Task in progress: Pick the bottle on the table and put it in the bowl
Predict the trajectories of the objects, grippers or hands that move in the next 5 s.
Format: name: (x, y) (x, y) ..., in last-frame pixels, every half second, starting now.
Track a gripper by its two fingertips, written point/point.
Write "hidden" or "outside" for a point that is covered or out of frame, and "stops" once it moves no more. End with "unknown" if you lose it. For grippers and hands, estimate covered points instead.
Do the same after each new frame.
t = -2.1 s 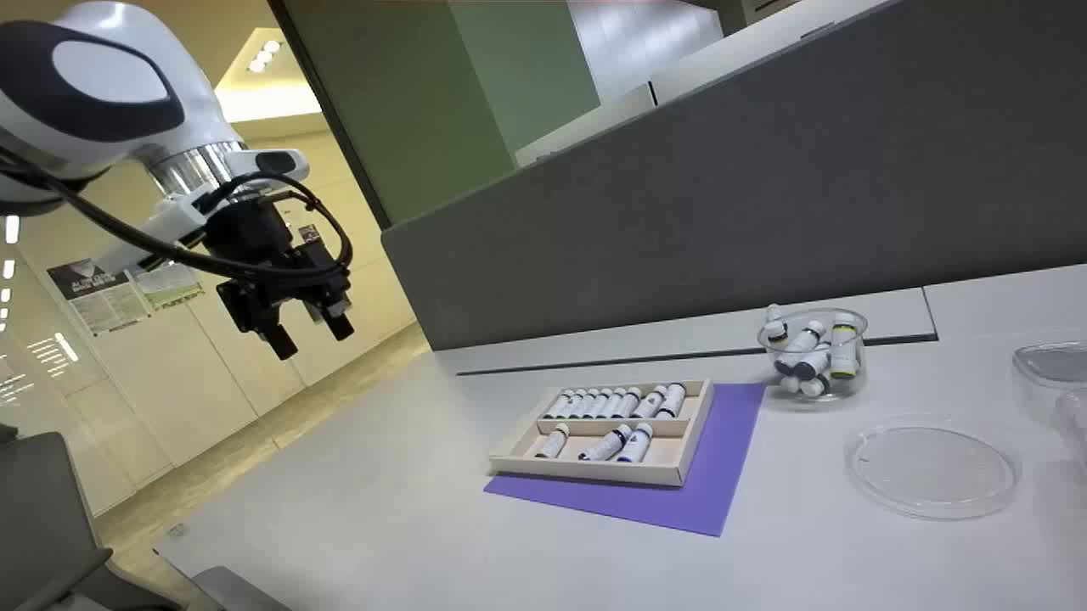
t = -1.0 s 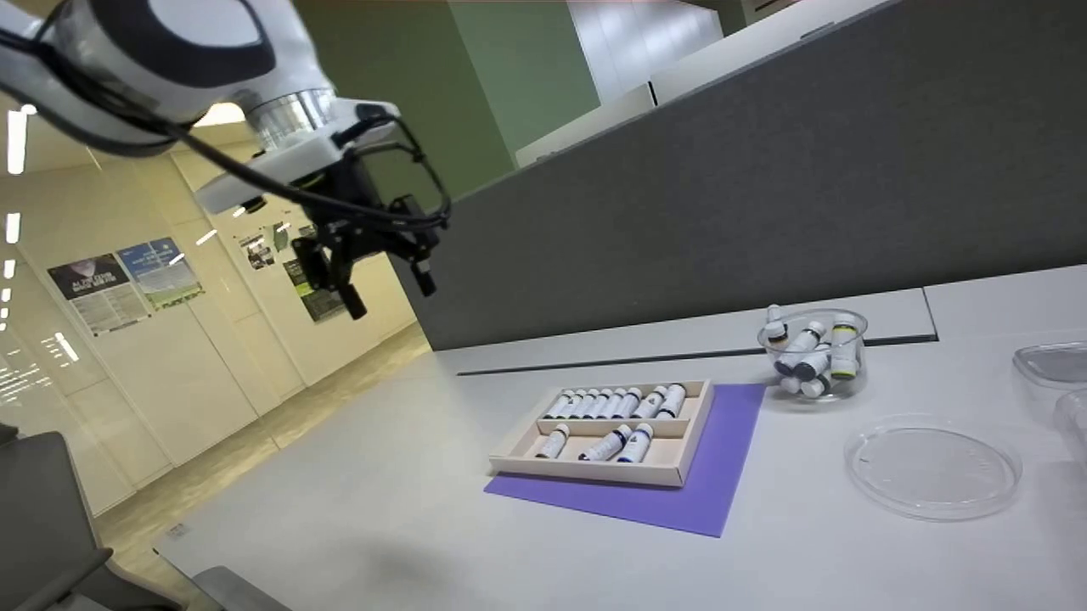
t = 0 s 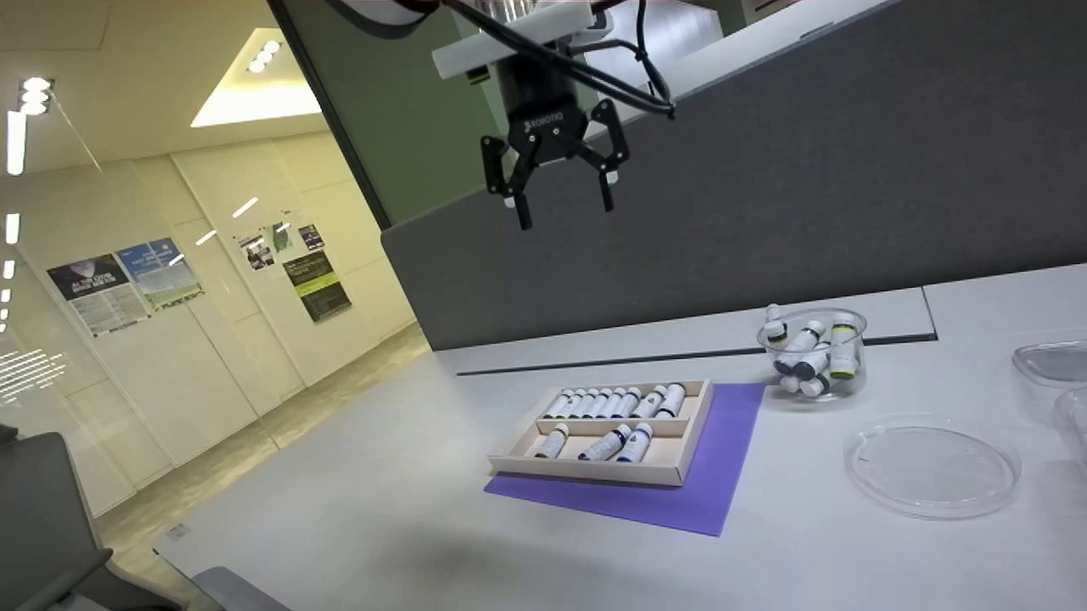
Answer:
gripper: (608, 210)/(533, 228) (609, 210)/(533, 228) (676, 167)/(598, 191) (757, 141)/(682, 171) (773, 147)/(707, 176) (774, 143)/(709, 173) (775, 151)/(709, 180) (773, 219)/(712, 243) (794, 263)/(733, 281) (803, 299)/(742, 313) (805, 310)/(745, 324)

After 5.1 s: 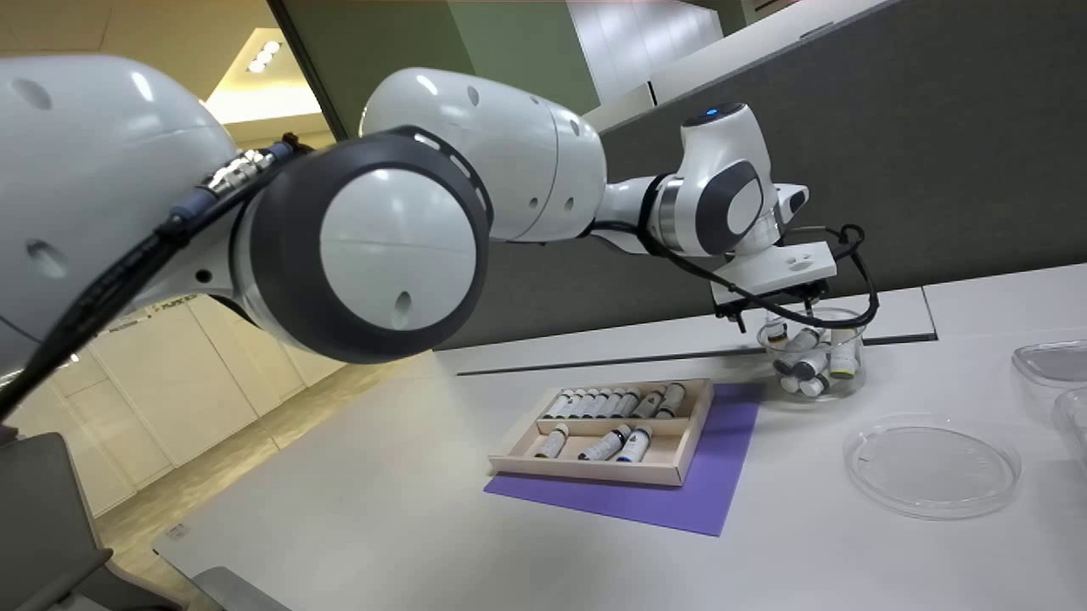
small white bottle: (776, 324) (776, 324) (776, 324) (776, 324) (776, 324) (774, 322) (768, 312) (707, 252) (649, 272) (600, 300) (588, 338)
gripper: (807, 316)/(747, 330) (802, 322)/(771, 330) (802, 322)/(774, 331) (816, 320)/(760, 341) (801, 321)/(758, 340) (781, 329)/(768, 335) (776, 318)/(762, 324) (722, 258)/(708, 263) (649, 263)/(635, 264) (608, 305)/(592, 301) (602, 337)/(583, 330)

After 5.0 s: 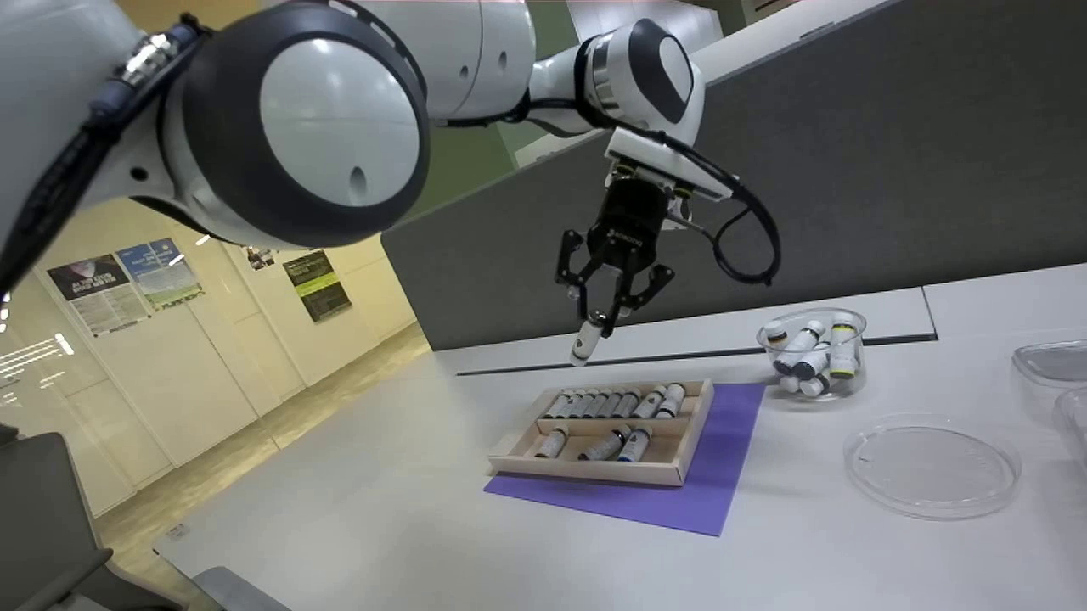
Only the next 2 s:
small white bottle: (588, 338) (653, 293) (762, 269) (806, 283) (805, 321)
gripper: (602, 337)/(583, 330) (670, 288)/(645, 283) (796, 233)/(771, 237) (831, 274)/(812, 282) (818, 307)/(796, 314)

